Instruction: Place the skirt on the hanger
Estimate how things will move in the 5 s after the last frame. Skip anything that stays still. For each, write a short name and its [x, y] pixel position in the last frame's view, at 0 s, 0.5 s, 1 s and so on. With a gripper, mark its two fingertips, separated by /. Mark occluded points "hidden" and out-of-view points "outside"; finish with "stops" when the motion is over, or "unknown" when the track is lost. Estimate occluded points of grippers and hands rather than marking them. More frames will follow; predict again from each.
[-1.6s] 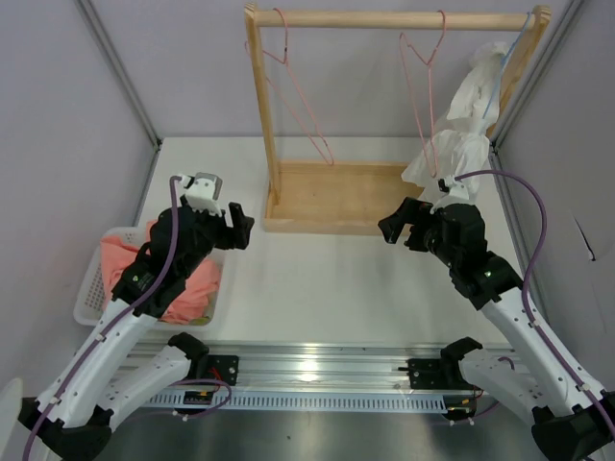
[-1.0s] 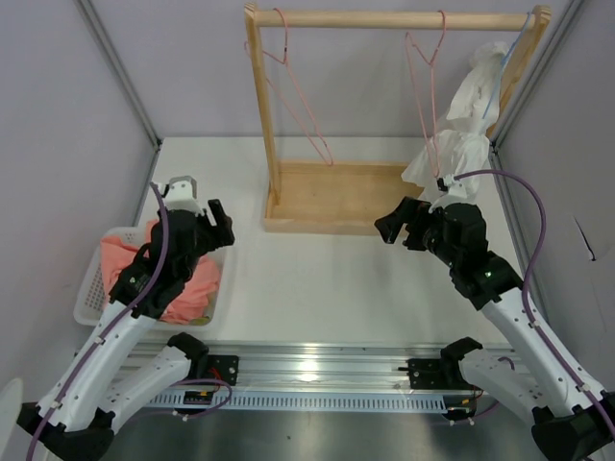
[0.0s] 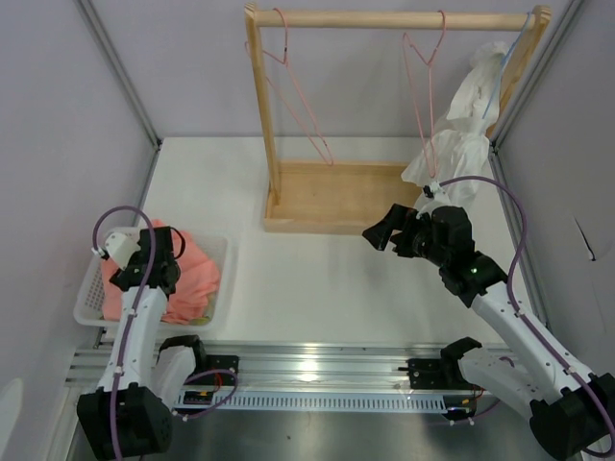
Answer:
pink skirt: [160, 275] [174, 255] [188, 236] [240, 224] [284, 253] [300, 264] [306, 267] stops
robot's left gripper: [141, 291]/[155, 270] [146, 253]/[146, 253] [159, 183]/[159, 183] [239, 165]/[239, 165] [306, 221]/[306, 221] [315, 241]/[323, 242] [299, 250]/[319, 253] [295, 246]/[316, 249] [295, 240]/[319, 244] [282, 232]/[305, 233] [305, 218]/[326, 223]
robot's right gripper: [364, 233]/[390, 237] [364, 233]/[389, 237] [360, 221]/[385, 226] [363, 207]/[389, 212] [370, 210]/[398, 216] [361, 238]/[388, 242] [340, 264]/[363, 265] [329, 279]/[353, 278] [321, 283]/[344, 281] [340, 282]/[340, 282] [365, 299]/[365, 299]

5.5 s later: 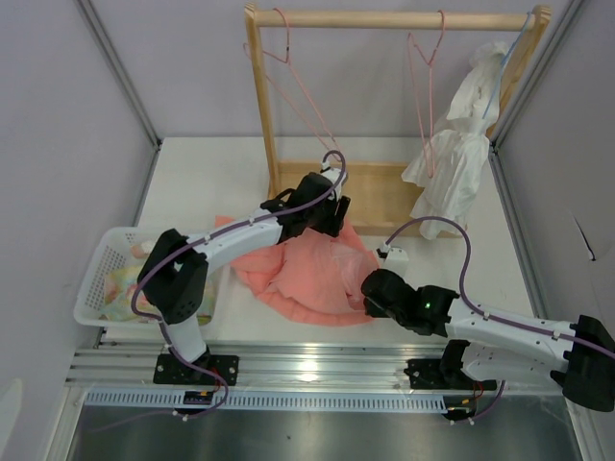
pink skirt: [307, 270] [307, 270] [317, 269] [332, 267] [332, 275] [331, 274] [336, 274] stops
robot's left gripper: [323, 217]/[342, 226] [328, 223]/[338, 229] [325, 211]/[325, 211] [297, 182]/[297, 182] [283, 267]/[283, 267] [292, 276]/[292, 276] [296, 264]/[296, 264] [301, 263]/[301, 263] stops
robot's right gripper: [366, 300]/[366, 300] [367, 299]/[367, 299] [398, 248]/[398, 248] [413, 204]/[413, 204] [394, 289]/[394, 289] [390, 293]/[395, 295] [374, 276]/[387, 279] [376, 281]/[385, 283] [368, 286]/[375, 287] [371, 282]/[380, 283] [376, 279]/[377, 279]

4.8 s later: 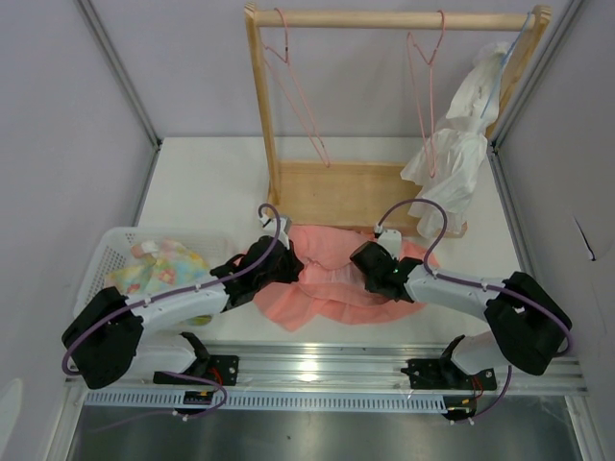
robot's left gripper: [302, 265]/[302, 265] [304, 266]/[304, 266] [306, 267]/[306, 267] [307, 265]/[307, 265] [307, 265]/[307, 265] [309, 265]/[309, 265] [309, 267]/[309, 267] [310, 269]/[310, 269] [313, 263]/[319, 264] [313, 266]/[321, 269] [323, 274]/[329, 277]
robot's right gripper: [375, 281]/[377, 281] [379, 272]/[379, 272] [371, 281]/[373, 281] [371, 281]/[377, 281] [374, 280]/[374, 280] [377, 272]/[377, 272] [389, 271]/[389, 271] [399, 284]/[399, 284] [395, 283]/[395, 283] [389, 274]/[389, 274] [388, 274]/[388, 274]

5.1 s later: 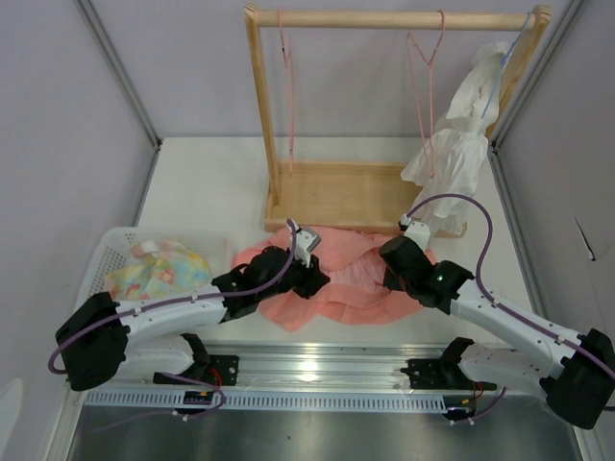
pink skirt: [336, 274] [336, 274] [336, 274] [336, 274] [336, 274] [336, 274] [336, 274] [336, 278] [338, 279] [342, 279] [356, 285]
robot's left gripper: [324, 275]/[329, 278] [325, 270]/[332, 273] [316, 258]/[326, 262] [317, 256]/[327, 260] [319, 254]/[328, 258] [320, 255]/[324, 256] [320, 255]/[320, 255] [333, 256]/[333, 256] [334, 252]/[334, 252] [302, 221]/[302, 221] [324, 239]/[324, 239]
robot's right gripper: [388, 274]/[388, 274] [388, 274]/[388, 274] [389, 274]/[389, 274] [389, 273]/[389, 273] [389, 273]/[389, 273] [389, 273]/[389, 273] [389, 273]/[389, 273] [387, 268]/[387, 268] [388, 240]/[388, 240] [402, 212]/[402, 212] [399, 218]/[399, 218]

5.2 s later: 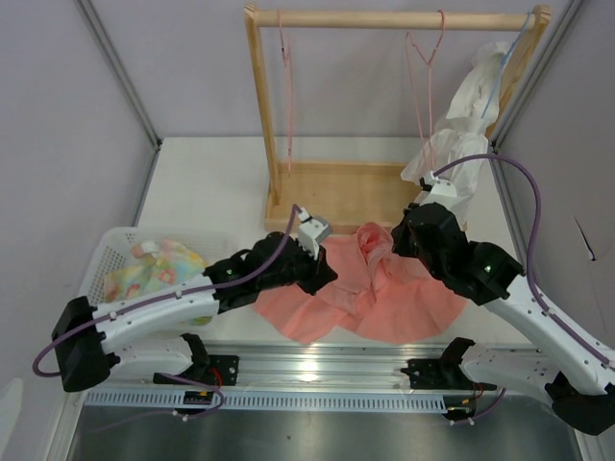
robot's left gripper: [337, 274]/[337, 275] [368, 305]/[371, 308] [363, 289]/[367, 292] [333, 282]/[338, 284] [339, 276]/[346, 280] [344, 274]/[351, 278] [345, 270]/[353, 273] [343, 268]/[349, 271] [345, 267]/[346, 267] [346, 265]/[346, 265] [353, 254]/[353, 254]

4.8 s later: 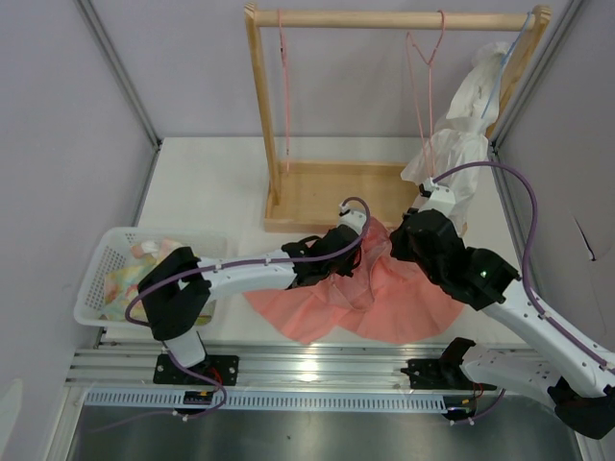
pink skirt: [357, 285] [356, 285] [356, 286] [356, 286] [356, 284] [352, 281] [338, 265] [341, 241] [330, 256] [329, 275] [329, 277]
robot's left gripper: [351, 258]/[351, 258] [351, 258]/[351, 258] [359, 275]/[359, 275] [366, 281]/[366, 281] [366, 262]/[366, 262] [338, 236]/[338, 236] [295, 206]/[295, 206] [253, 171]/[253, 171] [253, 208]/[253, 208] [256, 257]/[256, 257] [262, 274]/[262, 274]
robot's right gripper: [392, 234]/[392, 234] [392, 234]/[392, 234] [392, 236]/[392, 236] [392, 237]/[392, 237] [392, 231]/[392, 231] [391, 216]/[391, 216] [397, 185]/[397, 185] [435, 156]/[435, 156] [422, 201]/[422, 201] [404, 265]/[404, 265] [386, 281]/[386, 281]

